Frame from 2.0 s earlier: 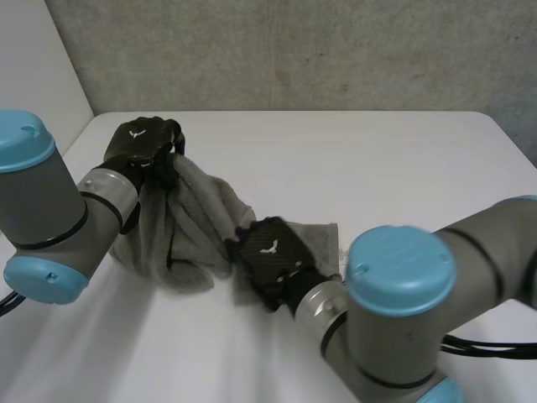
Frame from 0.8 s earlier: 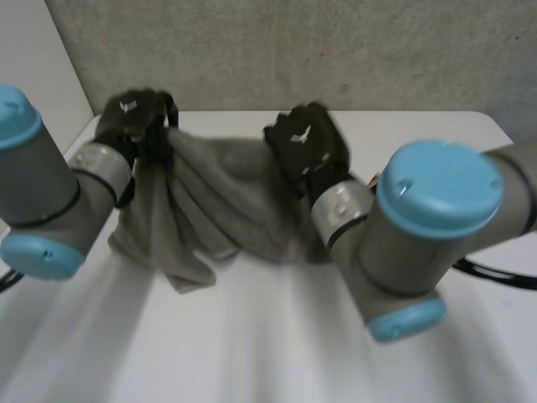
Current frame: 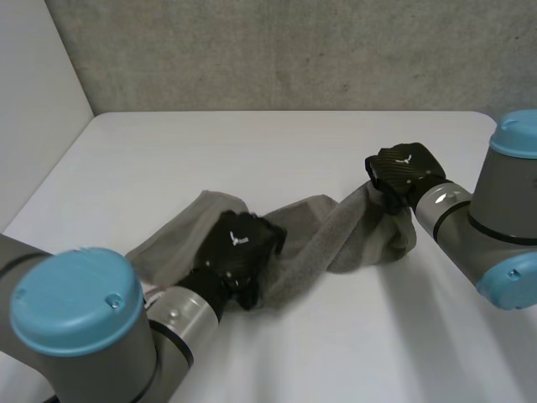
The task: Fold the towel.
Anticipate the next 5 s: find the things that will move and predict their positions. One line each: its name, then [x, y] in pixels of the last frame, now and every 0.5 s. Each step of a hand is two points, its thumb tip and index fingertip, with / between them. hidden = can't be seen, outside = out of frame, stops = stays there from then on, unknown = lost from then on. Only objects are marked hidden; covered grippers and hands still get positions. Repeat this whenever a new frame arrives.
gray towel: [274, 243] [275, 253] [274, 254] [274, 255] [278, 238] [248, 55] [247, 69] [256, 143] [265, 217] [284, 192] [304, 240]
left robot hand: [248, 305]/[279, 249] [193, 235]/[207, 179] [212, 220]/[226, 205] [217, 236]/[233, 201] [209, 215]/[221, 193] [150, 77]/[156, 54] [140, 107]/[149, 81] [145, 185]/[159, 158] [149, 263]/[169, 235] [124, 200]/[141, 169] [148, 200]/[161, 181]
right robot hand: [391, 212]/[372, 179] [412, 222]/[395, 190] [399, 228]/[379, 197] [395, 221]/[376, 192] [388, 193]/[369, 163] [371, 102]/[346, 59] [379, 131]/[351, 89] [394, 195]/[365, 156] [409, 259]/[378, 224] [438, 175]/[406, 137] [430, 207]/[390, 181]

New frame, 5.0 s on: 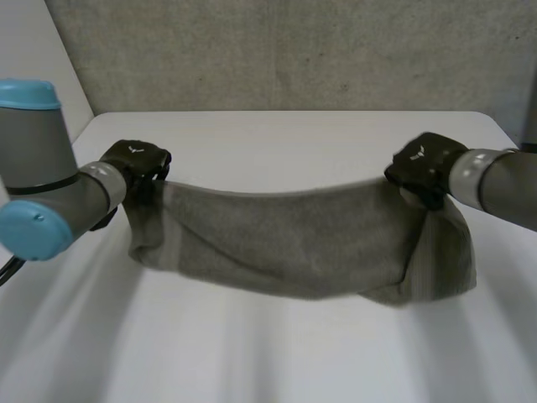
gray towel: [304, 240] [287, 134] [287, 186] [287, 194] [293, 200] [295, 202] [289, 200] [297, 199] [303, 203] [303, 207] [303, 219]
left robot hand: [148, 200]/[161, 181] [138, 110]/[147, 82] [153, 229]/[165, 202] [142, 244]/[156, 216] [139, 237]/[153, 209] [134, 231]/[147, 203] [127, 224]/[139, 197] [105, 209]/[120, 177] [84, 202]/[104, 165] [69, 203]/[93, 164] [82, 207]/[106, 171]
right robot hand: [430, 207]/[390, 181] [415, 123]/[389, 88] [405, 249]/[376, 213] [410, 268]/[386, 221] [397, 277]/[379, 215] [401, 275]/[385, 209] [430, 254]/[411, 205] [486, 213]/[452, 170] [519, 197]/[477, 154] [526, 205]/[483, 167] [519, 211]/[476, 176]

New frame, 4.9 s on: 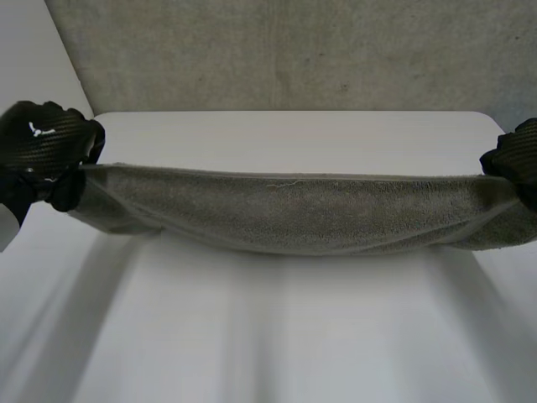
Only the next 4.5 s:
gray towel: [302, 212] [309, 249] [309, 243] [308, 243] [328, 244] [362, 246] [381, 256] [334, 260] [325, 259] [288, 261]
left robot hand: [65, 207]/[91, 166] [151, 211]/[167, 188] [175, 208]/[186, 186] [169, 235]/[190, 176] [168, 246]/[191, 170] [171, 245]/[191, 167] [164, 234]/[184, 155] [171, 238]/[191, 159] [177, 244]/[198, 164] [173, 218]/[189, 130]
right robot hand: [532, 207]/[487, 170] [469, 228]/[431, 200] [436, 222]/[410, 194] [461, 268]/[422, 213] [494, 270]/[463, 214] [534, 242]/[524, 205] [499, 208]/[476, 164] [404, 255]/[364, 195] [415, 289]/[383, 244] [272, 309]/[253, 276]

